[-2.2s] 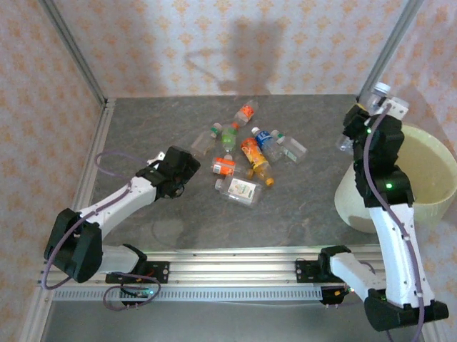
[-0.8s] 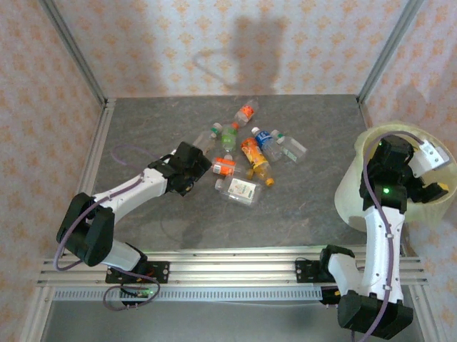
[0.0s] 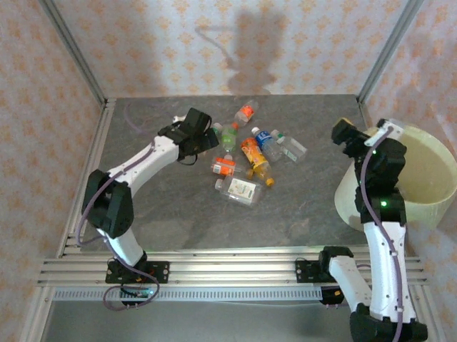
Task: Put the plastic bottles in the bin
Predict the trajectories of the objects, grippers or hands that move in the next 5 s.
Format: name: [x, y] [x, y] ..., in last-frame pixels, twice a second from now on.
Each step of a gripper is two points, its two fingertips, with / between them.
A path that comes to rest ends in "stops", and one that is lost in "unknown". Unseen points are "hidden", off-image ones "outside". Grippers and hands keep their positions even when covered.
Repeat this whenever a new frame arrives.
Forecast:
clear bottle with green neck band: [206, 140] [206, 140] [206, 140] [206, 140] [210, 139] [219, 136] [225, 138] [229, 143] [231, 144] [244, 140] [301, 130]
robot's left gripper: [186, 150]/[210, 140] [184, 141]/[207, 148] [193, 140]/[210, 149] [196, 148]/[207, 154] [191, 150]/[202, 154] [208, 141]/[222, 146] [212, 152]/[226, 158] [220, 153]/[233, 161] [222, 156]/[233, 165] [208, 148]/[229, 159] [167, 138]/[194, 141]
robot's right gripper: [346, 121]/[373, 134] [304, 123]/[328, 127] [307, 126]/[333, 130] [307, 128]/[332, 133] [298, 128]/[319, 135] [265, 129]/[282, 135] [231, 132]/[246, 137] [230, 124]/[241, 129] [230, 123]/[236, 125] [240, 118]/[247, 120] [304, 103]/[315, 106]

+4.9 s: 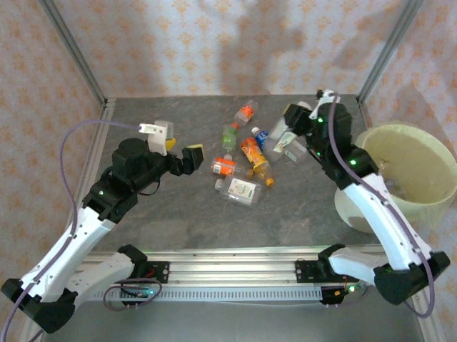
clear bottle with green neck band: [285, 133] [348, 120] hidden [387, 167] [381, 169] [381, 170] [381, 170] [381, 170] [381, 170] hidden hidden
clear bottle with green neck band: [290, 146] [290, 146] [290, 146] [290, 146] [290, 146] [290, 146] [290, 146] [290, 146] [289, 146] [313, 127] [343, 104]
robot's left gripper: [175, 139]/[201, 146] [159, 145]/[188, 144] [157, 144]/[186, 140] [159, 140]/[187, 135] [165, 141]/[193, 136] [173, 145]/[199, 138] [165, 155]/[191, 146] [153, 171]/[178, 159] [152, 172]/[177, 160] [154, 174]/[179, 162] [163, 171]/[187, 160]
robot's right gripper: [290, 107]/[301, 111] [373, 97]/[387, 104] [429, 126]/[443, 135] [402, 144]/[419, 153] [392, 139]/[416, 155] [325, 106]/[349, 119] [288, 131]/[312, 131] [288, 153]/[306, 140] [290, 157]/[301, 145] [296, 146]/[305, 138] [310, 102]/[324, 102]

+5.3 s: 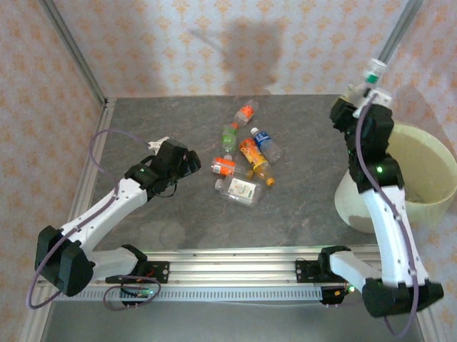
clear bottle with green neck band: [361, 90] [424, 138] [414, 154] hidden [393, 171] stops
green-label bottle: [228, 141] [228, 141] [228, 141] [228, 141] [228, 141] [228, 141] [228, 141] [226, 141] [215, 131] [225, 132] [235, 137]
blue-label bottle: [266, 145] [266, 145] [266, 145] [266, 145] [266, 145] [266, 145] [268, 144] [273, 142] [278, 139] [283, 137] [284, 136]
robot's left gripper: [168, 170]/[192, 159] [175, 164]/[199, 153] [176, 164]/[200, 154] [177, 165]/[201, 154] [187, 165]/[210, 155] [212, 149]/[235, 143] [218, 145]/[237, 148] [215, 144]/[229, 148] [209, 136]/[222, 138] [216, 136]/[229, 141] [228, 146]/[240, 154]
robot's right gripper: [343, 100]/[358, 106] [408, 131]/[415, 146] [409, 139]/[406, 161] [408, 132]/[402, 162] [374, 109]/[387, 134] [301, 118]/[324, 127] [307, 125]/[333, 134] [308, 126]/[334, 135] [307, 124]/[330, 135] [279, 123]/[292, 135] [252, 133]/[262, 138]

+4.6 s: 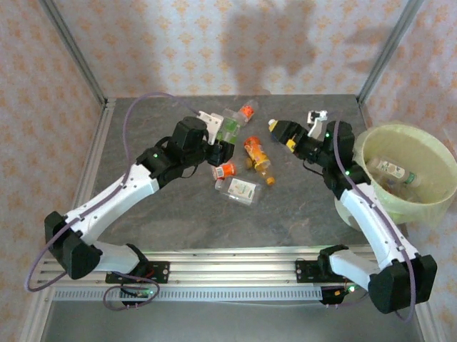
green-label bottle: [228, 133] [237, 138] [246, 144] [255, 140] [343, 109] hidden hidden [414, 184] hidden [403, 189] [403, 189]
robot's left gripper: [218, 139]/[231, 145] [231, 148]/[243, 157] [235, 149]/[247, 158] [230, 143]/[254, 159] [187, 137]/[216, 140] [170, 143]/[198, 137] [165, 145]/[193, 138] [168, 149]/[196, 141] [169, 152]/[195, 143] [180, 170]/[202, 156] [192, 187]/[213, 172]
robot's right gripper: [272, 126]/[284, 137] [246, 135]/[256, 140] [242, 137]/[249, 139] [254, 132]/[262, 135] [341, 98]/[355, 104] [395, 105]/[414, 113] [437, 140]/[455, 149] [438, 158]/outside [421, 140]/[452, 163] [332, 114]/[354, 129] [253, 165]/[273, 159]

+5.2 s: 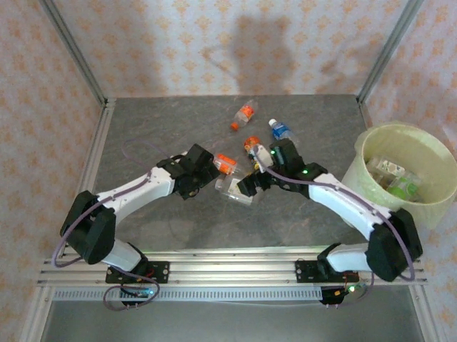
square clear bottle with white label: [239, 190] [239, 190] [238, 191] [238, 193] [238, 192] [259, 166] [293, 124] [354, 101] hidden hidden [383, 170]
robot's left gripper: [191, 188]/[212, 173] [187, 191]/[207, 175] [186, 198]/[205, 183] [187, 200]/[207, 185] [191, 201]/[211, 187] [186, 190]/[207, 175] [182, 186]/[202, 170] [194, 185]/[214, 170] [199, 185]/[219, 171] [200, 188]/[221, 174] [202, 187]/[223, 173]
robot's right gripper: [240, 183]/[257, 169] [237, 196]/[249, 177] [236, 202]/[247, 182] [242, 206]/[254, 185] [239, 202]/[250, 183] [242, 195]/[252, 177] [277, 149]/[299, 137] [365, 121]/[396, 126] [411, 152]/[439, 167] [381, 148]/[405, 166] [386, 144]/[411, 167]

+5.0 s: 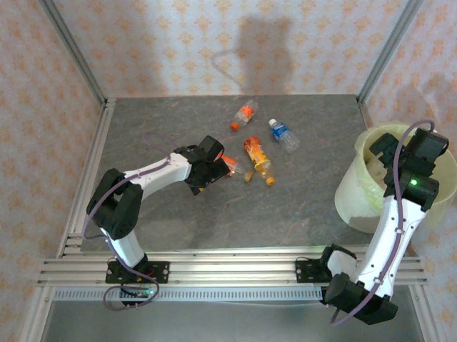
clear bottle with orange barcode label: [232, 167] [232, 167] [232, 167] [232, 167] [232, 164] [232, 160] [241, 142] [255, 136] [261, 136] [276, 134] [296, 133]
robot's left gripper: [202, 187]/[223, 173] [204, 187]/[225, 174] [205, 179]/[224, 164] [215, 173]/[231, 156] [214, 171]/[224, 158] [216, 163]/[224, 153] [234, 123]/[243, 118] [252, 120]/[259, 121] [256, 121]/[263, 122] [242, 120]/[260, 121] [197, 139]/[222, 130]
robot's right gripper: [386, 144]/[411, 167] [383, 140]/[407, 163] [348, 119]/[367, 134] [319, 123]/[338, 131] [310, 134]/[329, 139] [298, 144]/[316, 147] [264, 154]/[280, 150] [250, 149]/[262, 146] [248, 142]/[254, 140] [262, 140]/[273, 141] [310, 121]/[325, 124]

